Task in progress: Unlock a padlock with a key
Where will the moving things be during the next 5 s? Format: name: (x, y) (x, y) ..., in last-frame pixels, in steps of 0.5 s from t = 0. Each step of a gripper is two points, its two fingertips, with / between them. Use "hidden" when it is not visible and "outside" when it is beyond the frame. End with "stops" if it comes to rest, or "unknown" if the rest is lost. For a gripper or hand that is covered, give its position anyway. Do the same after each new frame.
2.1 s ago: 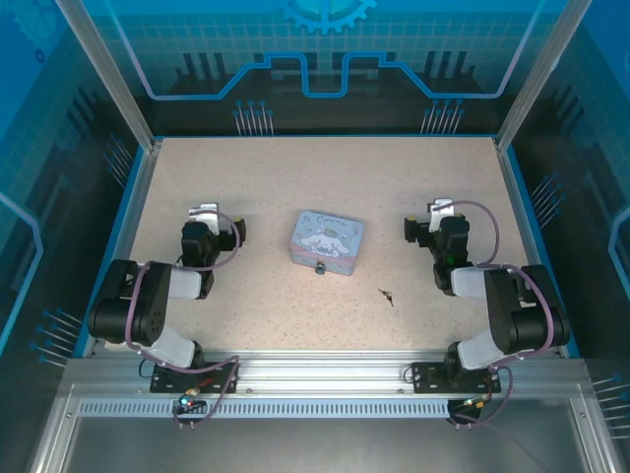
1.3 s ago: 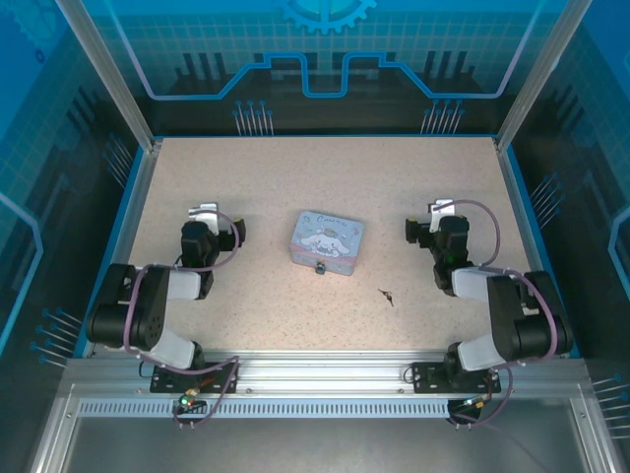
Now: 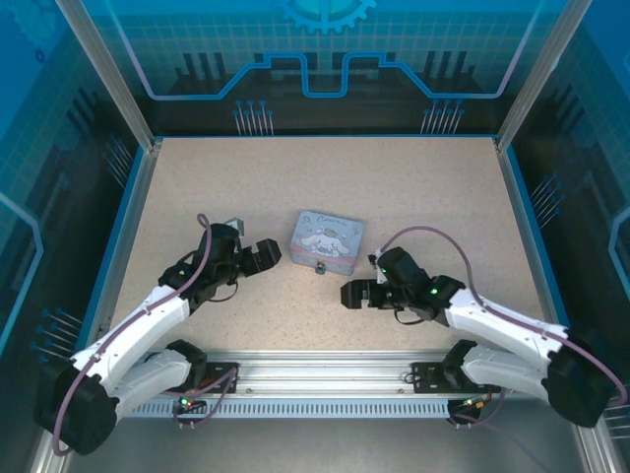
blue cartoon tin box: (327, 242) (325, 240) (318, 231) stops
small metal padlock: (320, 268) hidden (320, 257) hidden hidden (319, 252) stops
small keys on a ring: hidden (387, 297) (387, 297) (387, 297) (387, 297) (387, 297) (387, 297) hidden hidden hidden (369, 281)
robot's left gripper: (242, 256)/(273, 247) (246, 251)/(277, 241) (253, 240)/(284, 229) (253, 236)/(283, 225) (269, 252)/(298, 241) (282, 255)/(311, 244) (285, 248)/(314, 238) (285, 248)/(314, 238) (286, 248)/(315, 237) (287, 245)/(316, 235) (293, 246)/(321, 235)
robot's right gripper: (346, 288)/(376, 290) (316, 265)/(347, 268) (305, 236)/(336, 243) (335, 245)/(365, 249) (386, 275)/(405, 277) (383, 283)/(401, 284) (380, 286)/(394, 288) (380, 289)/(393, 290) (386, 289)/(392, 290) (383, 288)/(384, 288) (376, 276)/(376, 276)

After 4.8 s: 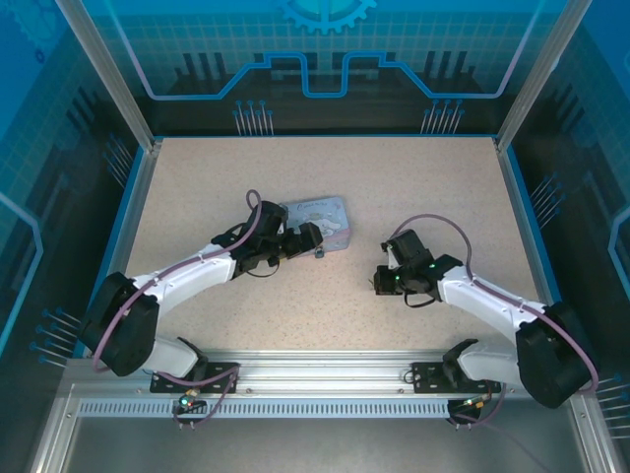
small keys on a ring: (376, 287) (358, 273) (353, 266) (348, 259) (347, 258) (345, 250) (345, 248) (346, 244) (346, 240) (347, 237) (344, 234)
robot's left gripper: (289, 245)/(317, 235) (311, 242)/(334, 231) (334, 248)/(344, 242) (344, 247)/(347, 245) (346, 245)/(346, 245) (344, 233)/(344, 233) (344, 230)/(345, 230) (347, 226)/(347, 226) (347, 223)/(347, 223) (329, 226)/(344, 222) (314, 221)/(333, 211)
robot's right gripper: (380, 279)/(380, 279) (363, 267)/(364, 267) (354, 255)/(355, 255) (353, 253)/(354, 253) (354, 246)/(367, 251) (365, 244)/(378, 250) (355, 237)/(363, 239) (347, 238)/(352, 239) (348, 239)/(350, 239) (353, 236)/(353, 237) (354, 233)/(355, 233)

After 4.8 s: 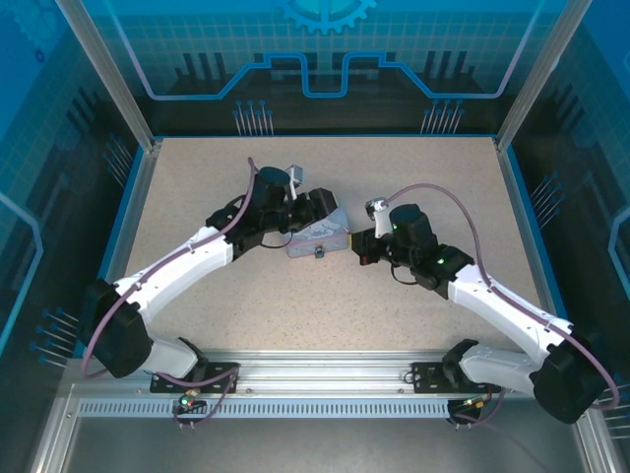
small keys on a ring: (348, 235) (338, 232) (332, 231) (331, 231) (331, 231) (327, 233) (323, 232) (324, 217) (326, 208) stops
robot's left gripper: (316, 209)/(334, 200) (317, 228)/(333, 217) (325, 226)/(336, 218) (329, 224)/(336, 220) (333, 222)/(333, 222) (331, 221)/(331, 221) (316, 217)/(316, 217) (313, 202)/(313, 202) (320, 192)/(320, 192) stops
robot's right gripper: (354, 232)/(355, 232) (348, 228)/(349, 228) (343, 230)/(344, 230) (342, 229)/(343, 228) (342, 229)/(343, 228) (356, 224)/(386, 218) (365, 214)/(393, 222) (348, 197)/(359, 207) (342, 186)/(346, 193) (336, 190)/(338, 195) (333, 193)/(335, 196)

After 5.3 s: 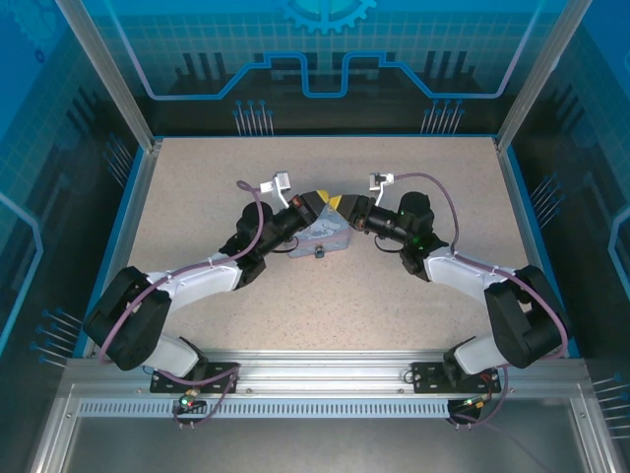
robot's right gripper: (333, 195)/(335, 198) (334, 197)/(335, 199) (336, 196)/(337, 198) (336, 196)/(337, 198) (335, 195)/(336, 197) (336, 197)/(336, 197) (337, 197)/(337, 197) (341, 207)/(341, 208) (344, 206)/(344, 206) (348, 207)/(348, 207) (350, 207)/(350, 207)

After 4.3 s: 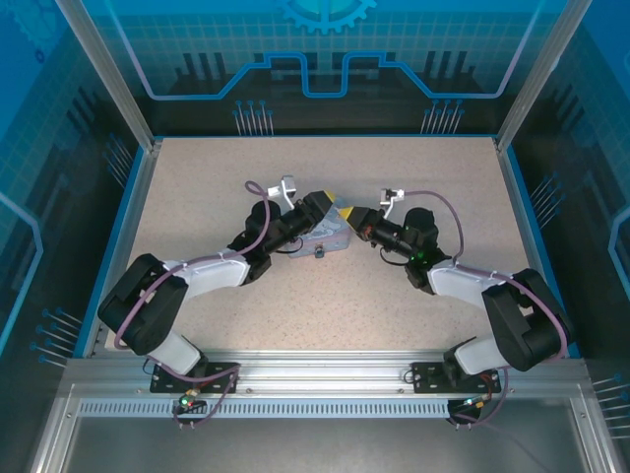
robot's left gripper: (327, 198)/(332, 192) (326, 197)/(331, 191) (330, 202)/(335, 197) (334, 196)/(334, 196) (335, 196)/(336, 196) (339, 196)/(340, 195) (340, 196)/(340, 195) (340, 196)/(341, 195) (341, 196)/(341, 196) (341, 197)/(341, 197) (324, 198)/(330, 190)

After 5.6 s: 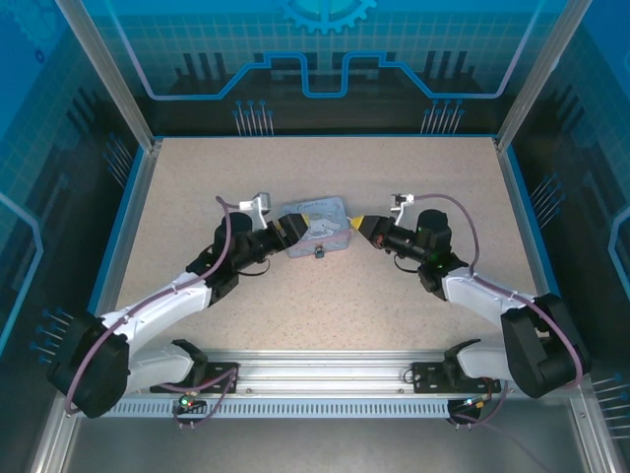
small metal padlock: (319, 252) (319, 252) (319, 252) (318, 248) (317, 244) (318, 242) stops
small keys on a ring: (349, 220) (348, 224) (339, 209) (333, 213) (327, 218) (325, 219) stops
robot's left gripper: (293, 221)/(306, 216) (301, 258)/(320, 258) (305, 258)/(325, 260) (305, 248)/(326, 252) (311, 241)/(331, 245) (318, 238)/(337, 240) (319, 238)/(336, 238) (322, 241)/(338, 242) (322, 239)/(335, 237) stops
robot's right gripper: (357, 216)/(357, 217) (354, 217)/(354, 218) (342, 205)/(342, 205) (338, 212)/(338, 212) (333, 215)/(333, 215) (331, 214)/(331, 214) stops

